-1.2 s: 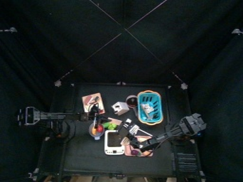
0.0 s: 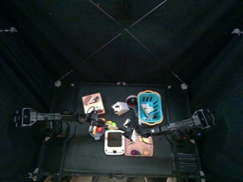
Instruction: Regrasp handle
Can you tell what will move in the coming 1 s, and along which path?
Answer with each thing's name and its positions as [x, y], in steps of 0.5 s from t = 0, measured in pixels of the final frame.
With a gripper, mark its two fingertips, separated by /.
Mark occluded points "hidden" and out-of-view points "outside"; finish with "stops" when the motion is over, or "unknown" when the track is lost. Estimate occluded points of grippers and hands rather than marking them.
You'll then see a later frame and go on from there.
robot's left gripper: [107, 125]/[107, 127] [108, 124]/[107, 126] [108, 116]/[107, 124]
robot's right gripper: [121, 134]/[124, 126] [119, 130]/[121, 126] [119, 129]/[120, 127]

